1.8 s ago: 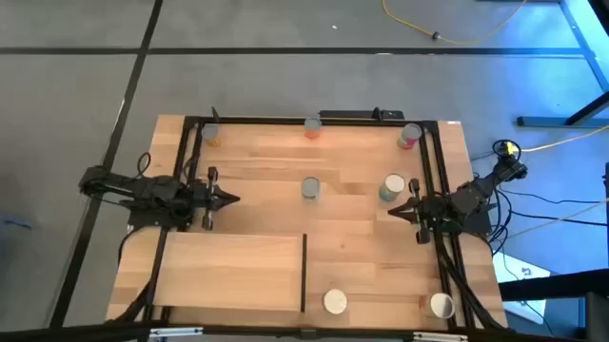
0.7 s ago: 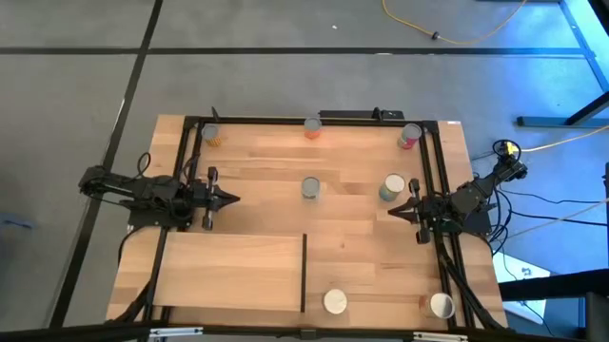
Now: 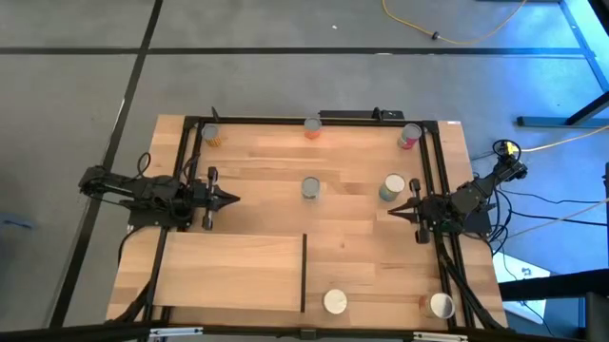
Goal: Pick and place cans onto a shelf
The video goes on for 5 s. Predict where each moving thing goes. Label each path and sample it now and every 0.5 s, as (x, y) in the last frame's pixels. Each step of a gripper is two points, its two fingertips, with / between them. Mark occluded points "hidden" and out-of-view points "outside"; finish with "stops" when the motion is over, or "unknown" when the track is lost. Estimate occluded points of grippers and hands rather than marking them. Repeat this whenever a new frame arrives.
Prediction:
robot's left gripper: (241, 200)/(241, 200) (241, 201)/(241, 201) (233, 184)/(233, 184) (222, 169)/(222, 169) (212, 183)/(212, 183) (215, 183)/(215, 183) (208, 187)/(211, 188) (209, 190)/(213, 191) (211, 193)/(215, 194) stops
robot's right gripper: (388, 213)/(388, 212) (388, 213)/(388, 212) (388, 212)/(388, 210) (390, 196)/(390, 195) (405, 176)/(406, 175) stops

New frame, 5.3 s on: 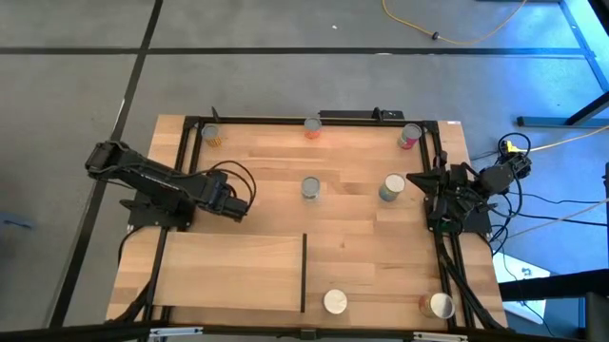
red and yellow can with white lid: hidden hidden (213, 203) hidden (231, 197) (222, 219) (203, 248) (201, 250) (201, 242) stops
robot's left gripper: (211, 196)/(214, 197) (211, 198)/(212, 199) (215, 201)/(215, 201) (225, 195)/(225, 195) (230, 190)/(230, 190) (216, 220)/(216, 220) (197, 246)/(197, 246) (197, 250)/(197, 250) stops

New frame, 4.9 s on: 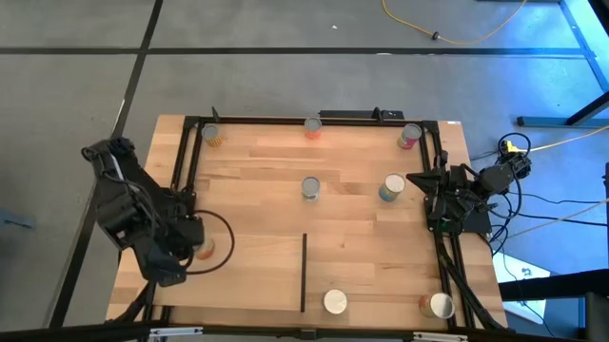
red and yellow can with white lid: (198, 245) (197, 245) (196, 245) (189, 251) (183, 257) (179, 260) (173, 266) (171, 268) (169, 271) (167, 274) (164, 277)
robot's left gripper: (193, 252)/(193, 254) (215, 223)/(215, 223) (211, 227)/(211, 227) (200, 240)/(200, 240) (193, 248)/(193, 248) (194, 244)/(194, 244) (181, 253)/(181, 253) (182, 252)/(182, 252) (174, 256)/(174, 256) (171, 262)/(171, 262) (192, 246)/(192, 246)

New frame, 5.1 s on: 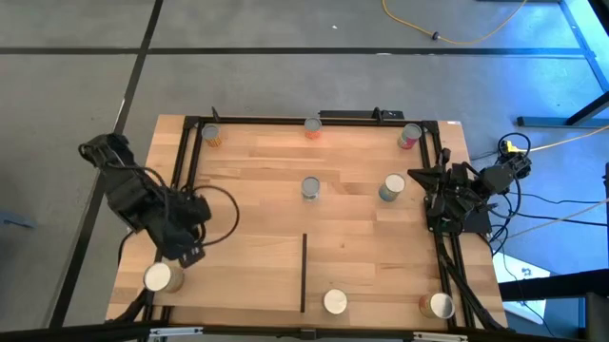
blue and green can with white lid: (392, 187) (392, 187) (392, 187) (392, 187) (392, 187) (392, 187) (392, 187) (392, 187) (393, 186) (386, 176) (375, 160)
robot's left gripper: (202, 237)/(202, 237) (225, 202)/(225, 202) (230, 184)/(230, 184) stops
robot's right gripper: (407, 172)/(408, 171) (413, 167)/(413, 166) (427, 181)/(427, 180) (425, 189)/(425, 188) (416, 187)/(417, 184) (401, 197)/(404, 192) (389, 189)/(394, 186) (387, 187)/(391, 184) (386, 190)/(391, 186) (389, 185)/(389, 185) (387, 165)/(387, 165)

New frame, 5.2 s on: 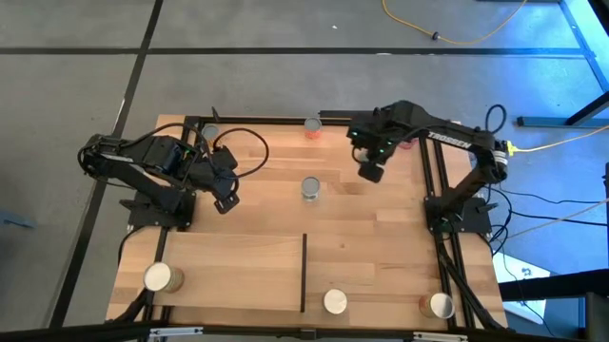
blue and green can with white lid: (371, 154) (343, 152) (320, 151) hidden hidden hidden hidden hidden hidden (317, 159) hidden
robot's left gripper: (231, 181)/(231, 181) (231, 181)/(231, 181) (231, 181)/(231, 181) (231, 181)/(231, 181) (231, 182)/(231, 182) (231, 183)/(231, 183) (231, 184)/(231, 184) (237, 174)/(237, 174) (278, 141)/(279, 145) (312, 159)/(312, 163) (325, 162)/(324, 165)
robot's right gripper: (372, 159)/(372, 159) (331, 144)/(331, 144) (324, 156)/(324, 156) (321, 165)/(321, 165) (319, 164)/(319, 164) (319, 165)/(319, 165) (318, 162)/(318, 159) (320, 151)/(320, 147) (343, 130)/(344, 126) (378, 116)/(379, 111) (387, 110)/(389, 106)

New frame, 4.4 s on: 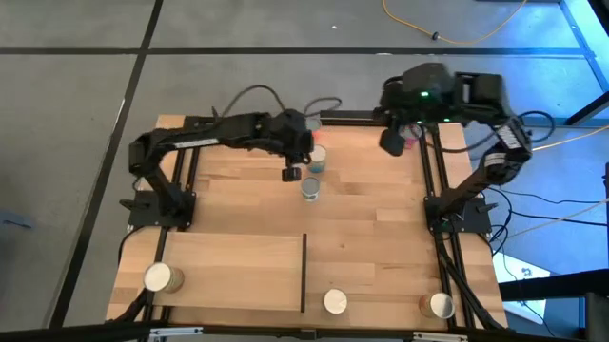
blue and green can with white lid: (317, 159) hidden hidden hidden hidden hidden (315, 160) hidden hidden (295, 172) (277, 217)
robot's left gripper: (310, 154)/(310, 158) (324, 163)/(324, 167) (322, 159)/(322, 162) (321, 158)/(321, 161) (321, 159)/(321, 162) (320, 159)/(320, 162) (318, 160)/(318, 160) (318, 157)/(318, 157) (306, 157)/(306, 157) (293, 177)/(293, 177) (276, 222)/(276, 222)
robot's right gripper: (372, 118)/(373, 113) (386, 111)/(388, 107) (387, 110)/(389, 106) (387, 110)/(389, 106) (387, 110)/(389, 106) (387, 110)/(389, 106) (387, 110)/(389, 106) (387, 111)/(388, 107) (384, 118)/(385, 114) stops

